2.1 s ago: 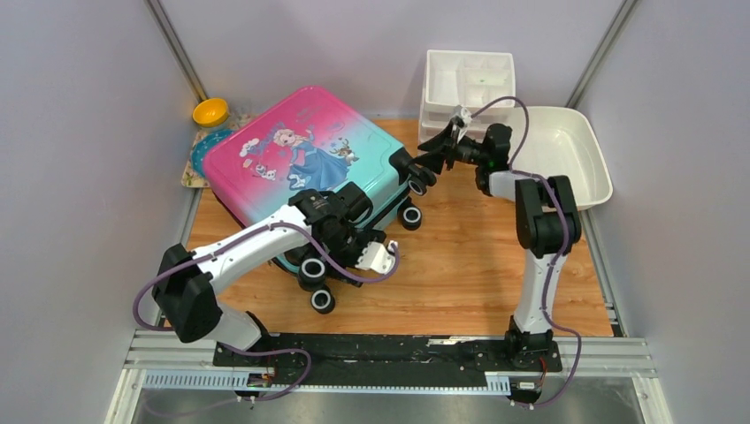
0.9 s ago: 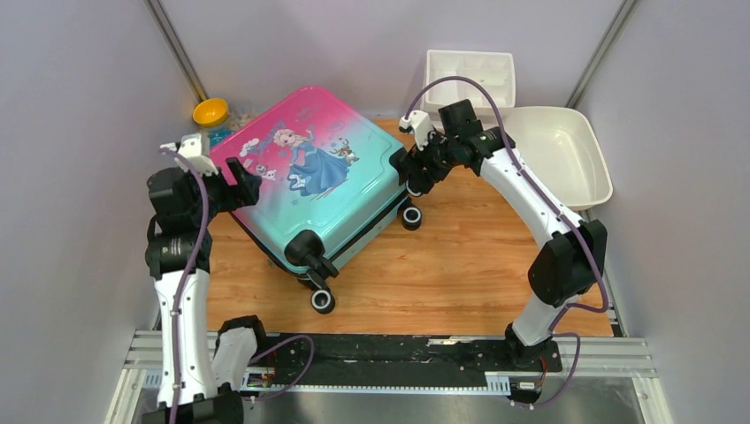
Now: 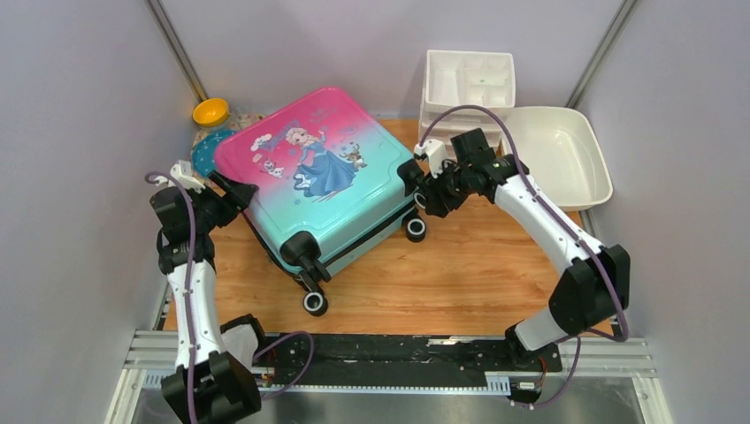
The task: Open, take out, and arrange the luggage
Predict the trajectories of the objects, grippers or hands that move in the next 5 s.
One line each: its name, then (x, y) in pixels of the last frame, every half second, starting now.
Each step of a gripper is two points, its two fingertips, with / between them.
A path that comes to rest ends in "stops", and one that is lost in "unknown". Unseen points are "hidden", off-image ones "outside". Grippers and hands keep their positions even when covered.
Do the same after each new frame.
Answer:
robot's left gripper: (240, 201)/(257, 186) (241, 161)/(257, 152) (242, 164)/(262, 160) (254, 138)/(274, 137) (245, 133)/(271, 136) (284, 178)/(304, 190) (288, 179)/(308, 192) stops
robot's right gripper: (426, 212)/(436, 201) (405, 267)/(417, 240) (431, 223)/(439, 212) (407, 245)/(412, 234) (376, 263)/(382, 243) (412, 239)/(424, 214) (400, 244)/(413, 223) (387, 248)/(396, 228) (396, 250)/(398, 225) (397, 255)/(392, 238) (389, 248)/(386, 235)

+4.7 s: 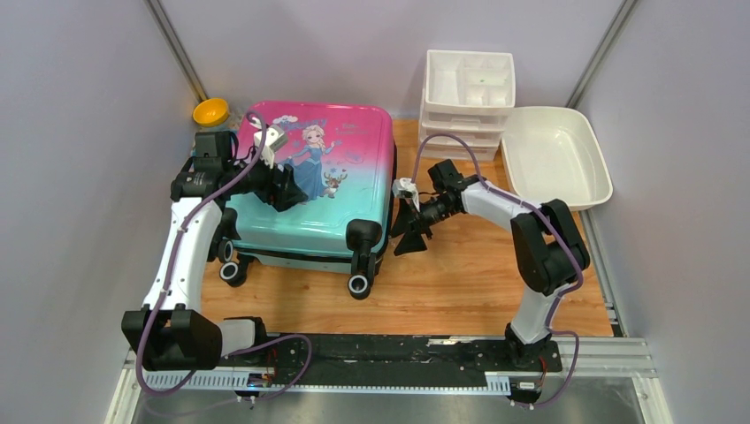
robot's left gripper: (289, 180)/(308, 196) (290, 179)/(308, 196) (290, 177)/(308, 194) (275, 167)/(294, 179) (264, 153)/(286, 161) (218, 160)/(243, 156) (232, 151)/(248, 143) (260, 120)/(277, 119) (241, 137)/(268, 144) (262, 219)/(285, 232) (271, 227)/(291, 242)
robot's right gripper: (394, 254)/(389, 238) (388, 245)/(387, 238) (392, 246)/(392, 245) (397, 219)/(397, 219) (395, 199)/(395, 199) (391, 196)/(391, 196) (390, 196)/(390, 196) (395, 205)/(395, 205) (372, 222)/(372, 222) (361, 223)/(361, 223) (365, 222)/(365, 222)

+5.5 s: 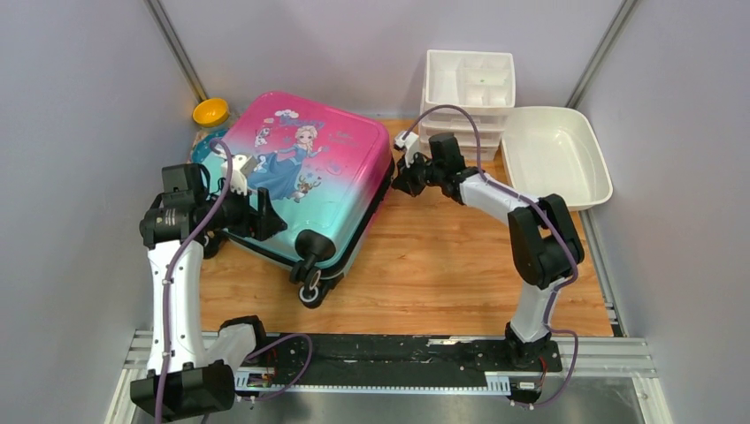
pink and teal child's suitcase: (296, 185) (301, 177) (305, 171) (305, 171) (305, 171) (303, 171) (302, 171) (302, 171) (312, 173) (322, 174) (315, 177)
robot's left gripper: (264, 218)/(287, 225) (252, 202)/(276, 205) (238, 188)/(262, 190) (221, 167)/(246, 171) (218, 162)/(243, 166) (219, 154)/(244, 157) (227, 135)/(248, 132) (227, 121)/(245, 115) (257, 112)/(272, 111) (275, 111)/(291, 112) (232, 154)/(255, 151)
robot's right gripper: (394, 184)/(394, 184) (398, 152)/(398, 152) (404, 145)/(404, 145) (402, 141)/(402, 141) (394, 130)/(394, 130) (385, 124)/(392, 109) (384, 157)/(390, 129) (402, 190)/(407, 165) (417, 206)/(420, 194) (406, 232)/(406, 225) (356, 253)/(356, 245)

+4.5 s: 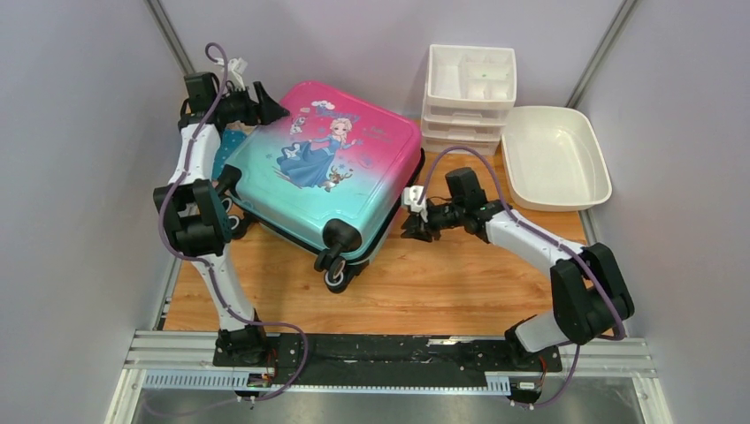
pink and teal child's suitcase: (322, 175) (315, 177) (307, 179) (307, 179) (307, 179) (307, 179) (312, 182) (320, 187) (328, 191) stops
robot's left gripper: (271, 112)/(288, 111) (233, 160)/(256, 157) (222, 179)/(238, 168) (220, 180)/(236, 169) (219, 189)/(235, 175) (220, 196)/(236, 181) (219, 205)/(230, 187) (238, 178)/(247, 164) (238, 162)/(248, 149) (244, 179)/(259, 168) (248, 162)/(264, 152)
robot's right gripper: (401, 235)/(401, 228) (347, 256)/(346, 249) (364, 215)/(366, 199) (404, 118)/(413, 115) (415, 159)/(422, 157) (409, 170)/(417, 168) (412, 179)/(413, 179) (414, 217)/(425, 216) (433, 200)/(448, 193) (423, 185)/(433, 183) (421, 199)/(427, 196)

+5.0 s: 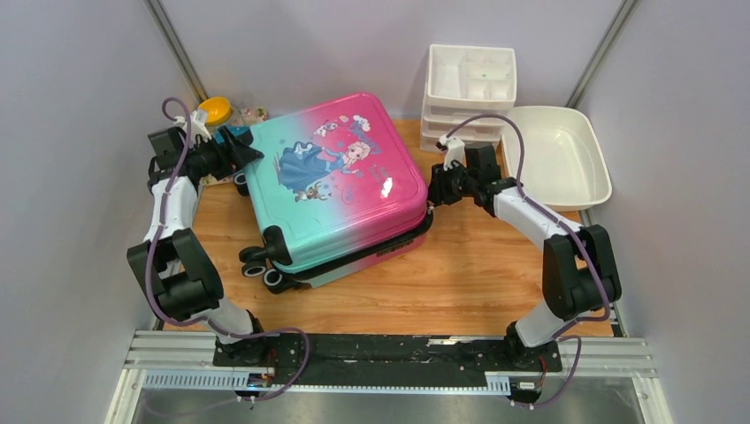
pink and teal child's suitcase: (333, 193) (330, 206) (346, 216) (330, 206) stops
robot's left gripper: (248, 164)/(265, 154) (254, 155)/(271, 149) (288, 150)/(305, 147) (256, 136)/(274, 132) (270, 158)/(288, 162) (273, 159)/(293, 166) (272, 162)/(293, 168) (273, 162)/(293, 168) (271, 163)/(292, 169) (266, 154)/(286, 159) (264, 147)/(284, 150)
robot's right gripper: (421, 198)/(427, 195) (417, 230)/(421, 228) (431, 249)/(435, 246) (420, 225)/(429, 219) (430, 247)/(433, 228) (426, 261)/(425, 249) (425, 268)/(424, 263) (426, 272)/(426, 270) (431, 264)/(431, 263) (434, 236)/(435, 236) (425, 206)/(426, 206)

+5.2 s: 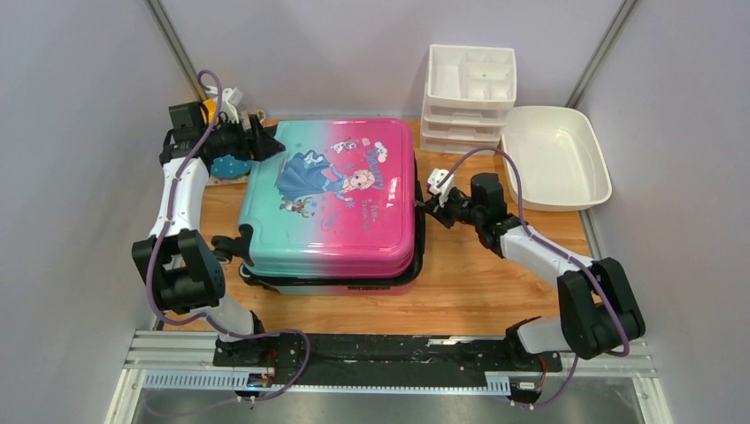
pink and teal child's suitcase: (330, 206) (320, 207) (318, 210) (317, 211) (315, 211) (315, 210) (315, 210) (310, 217) (303, 223) stops
robot's left gripper: (265, 145)/(284, 147) (266, 139)/(284, 142) (262, 142)/(283, 150) (262, 144)/(283, 151) (263, 142)/(284, 149) (264, 142)/(285, 150) (270, 141)/(290, 149) (276, 136)/(296, 144) (232, 169)/(257, 170) (214, 187)/(238, 180) (215, 197)/(238, 191)
robot's right gripper: (420, 207)/(421, 207) (406, 217)/(407, 217) (417, 223)/(417, 223) (423, 176)/(423, 176) (411, 157)/(411, 156) (395, 153)/(395, 152) (385, 154)/(385, 154) (385, 160)/(387, 148) (387, 164)/(389, 140) (416, 165)/(427, 145) (410, 248)/(415, 216)

